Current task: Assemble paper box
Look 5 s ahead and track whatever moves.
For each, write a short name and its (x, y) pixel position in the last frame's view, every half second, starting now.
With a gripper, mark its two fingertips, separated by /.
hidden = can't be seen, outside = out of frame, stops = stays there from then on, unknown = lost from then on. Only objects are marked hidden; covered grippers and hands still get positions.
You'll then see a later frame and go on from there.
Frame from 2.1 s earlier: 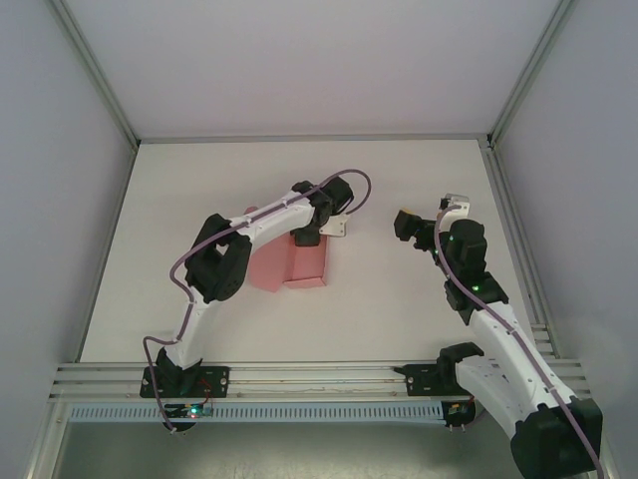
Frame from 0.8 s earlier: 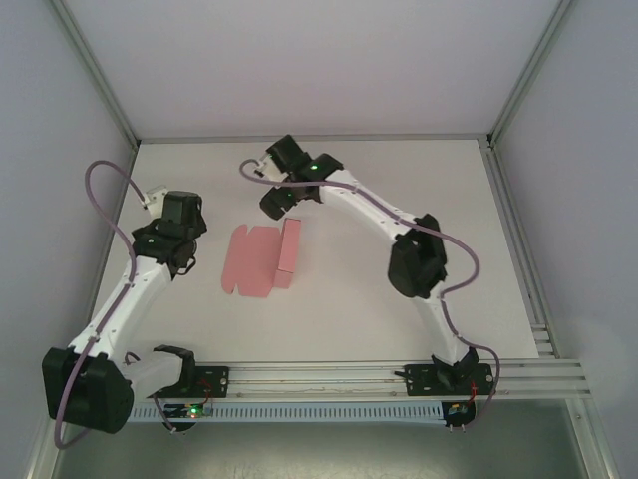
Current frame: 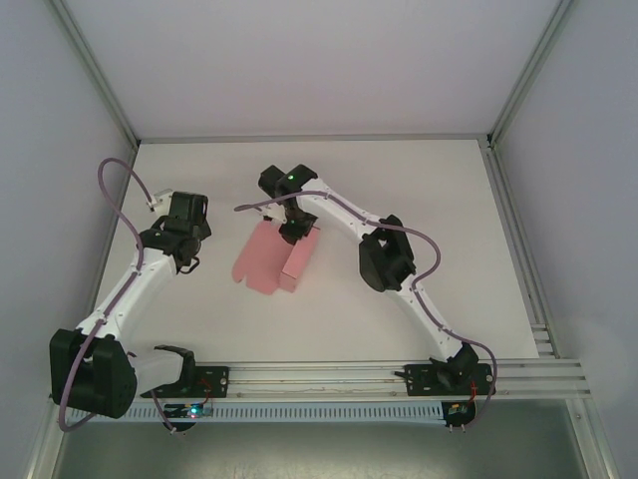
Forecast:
pink paper box: (276, 255) (290, 258) (306, 264) (317, 265) (316, 244) (316, 228) (315, 229) (316, 231) (318, 234) (318, 238) (317, 239)
left gripper: (204, 234)/(197, 228) (216, 232)/(210, 224) (224, 230)/(219, 220) (229, 226)/(224, 215) (239, 220)/(236, 209) (263, 219)/(261, 207) (284, 221)/(284, 209) (287, 223)/(288, 213) stops
right gripper: (294, 242)/(288, 237) (315, 247)/(309, 240) (335, 258)/(329, 251) (348, 272)/(342, 263) (345, 265)/(340, 253) (338, 251)/(335, 240) (338, 248)/(336, 236) (342, 243)/(339, 229) (351, 234)/(347, 217) (351, 231)/(354, 214) (351, 228)/(357, 216)

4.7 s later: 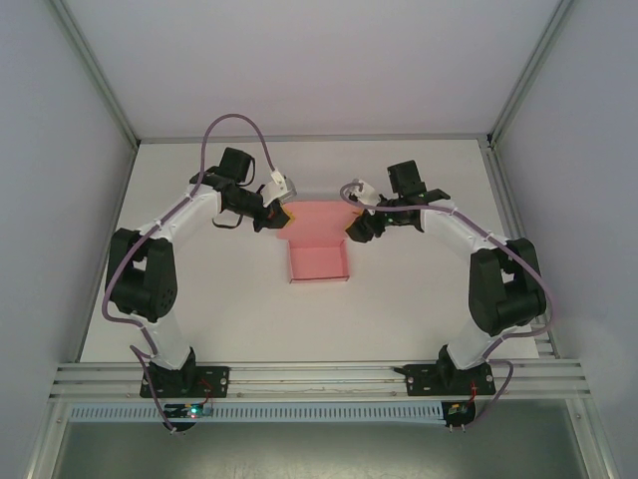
pink paper box: (318, 239) (316, 239) (314, 226) (313, 213) (308, 213) (302, 223) (297, 231) (291, 237) (289, 238) (290, 238) (297, 238)
left gripper: (290, 223)/(294, 218) (287, 219)/(291, 214) (290, 210)/(292, 204) (293, 202)/(294, 195) (294, 207)/(294, 199) (293, 220)/(294, 212) (285, 226)/(285, 215) (277, 226)/(277, 215) (275, 235)/(278, 226) (276, 243)/(281, 234) (277, 244)/(283, 236)
right gripper: (348, 232)/(357, 215) (353, 226)/(358, 218) (341, 220)/(344, 211) (329, 214)/(330, 204) (322, 220)/(324, 209) (320, 233)/(322, 221) (315, 243)/(317, 230) (310, 252)/(311, 238) (307, 260)/(310, 247) (315, 259)/(317, 246) (325, 242)/(321, 228)

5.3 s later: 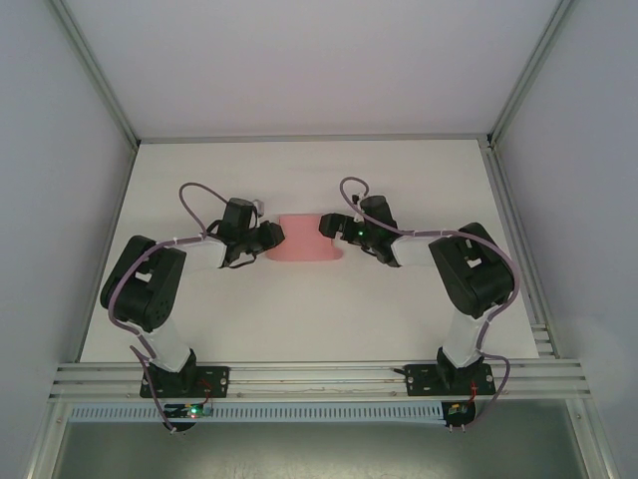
pink paper box: (304, 238) (305, 238) (303, 235) (304, 230) (314, 219) (322, 216) (323, 219) (320, 226) (309, 249) (306, 256) (304, 257)
left gripper: (277, 244)/(284, 237) (275, 244)/(282, 237) (273, 244)/(280, 237) (282, 235)/(276, 223) (305, 239)/(284, 207) (317, 255)/(301, 209) (315, 244)/(307, 210) (309, 243)/(305, 217) (296, 260)/(296, 247) (290, 265)/(290, 253) (289, 265)/(289, 253)
right gripper: (325, 235)/(322, 223) (338, 244)/(316, 229) (335, 239)/(317, 224) (336, 233)/(320, 217) (346, 227)/(332, 208) (351, 228)/(340, 205) (350, 231)/(341, 208) (375, 206)/(368, 189) (397, 202)/(393, 189) (339, 254)/(331, 242) (341, 261)/(334, 249)

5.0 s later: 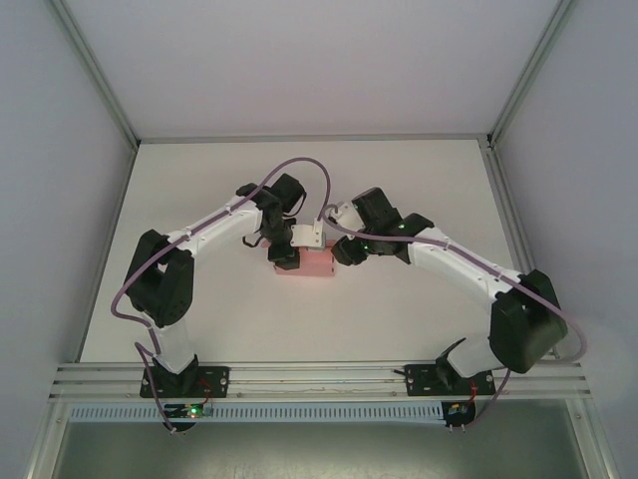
left gripper: (289, 265)/(289, 253) (291, 262)/(290, 250) (292, 258)/(291, 246) (293, 258)/(292, 246) (295, 258)/(294, 246) (295, 258)/(294, 246) (295, 258)/(294, 246) (295, 259)/(294, 247) (297, 259)/(296, 247) stops

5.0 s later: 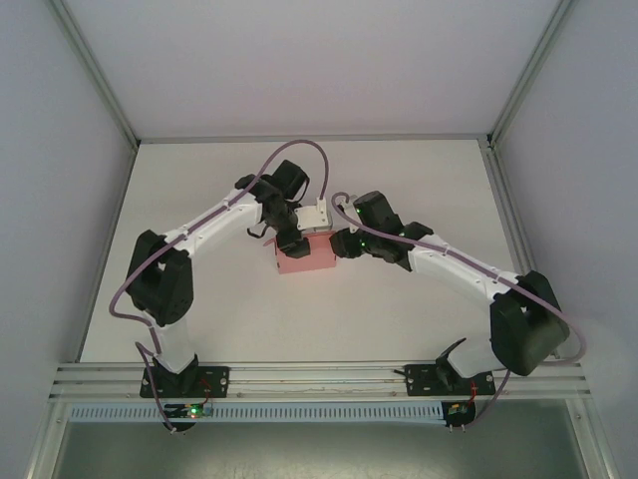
left gripper: (300, 256)/(297, 244) (277, 259)/(282, 249) (277, 257)/(283, 246) (277, 254)/(284, 242) (282, 241)/(287, 230) (282, 231)/(285, 221) (281, 233)/(283, 222) (283, 240)/(285, 229) (286, 249)/(289, 237) (291, 227)/(291, 215) (267, 246)/(290, 223)
right gripper: (338, 254)/(331, 241) (336, 251)/(329, 237) (333, 253)/(328, 238) (331, 254)/(327, 240) (329, 253)/(327, 239) (326, 253)/(324, 239) (325, 253)/(323, 239) stops

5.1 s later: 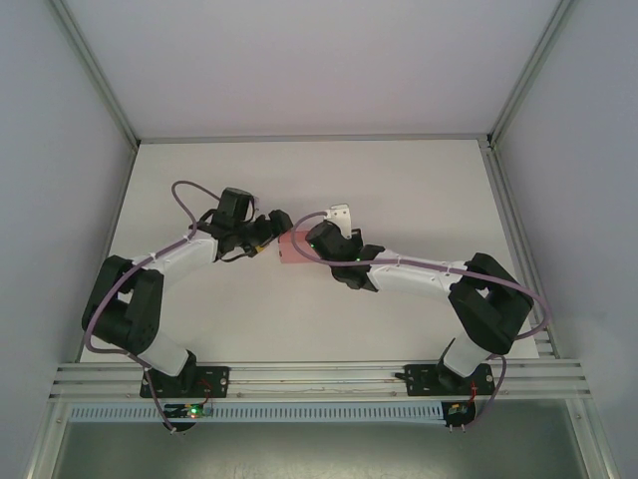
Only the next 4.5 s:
left gripper: (262, 249)/(290, 225) (281, 237)/(289, 229) (286, 239)/(294, 232) (288, 243)/(296, 234) (290, 245)/(296, 236) (293, 245)/(298, 235) (299, 244)/(301, 233) (276, 243)/(275, 232) (246, 242)/(242, 231) (215, 241)/(208, 231)
right gripper: (322, 257)/(320, 243) (330, 255)/(326, 241) (323, 263)/(317, 246) (331, 262)/(331, 240) (336, 264)/(340, 234) (331, 259)/(333, 232) (319, 248)/(316, 232) (314, 250)/(312, 233) (311, 255)/(310, 235) (308, 260)/(309, 237)

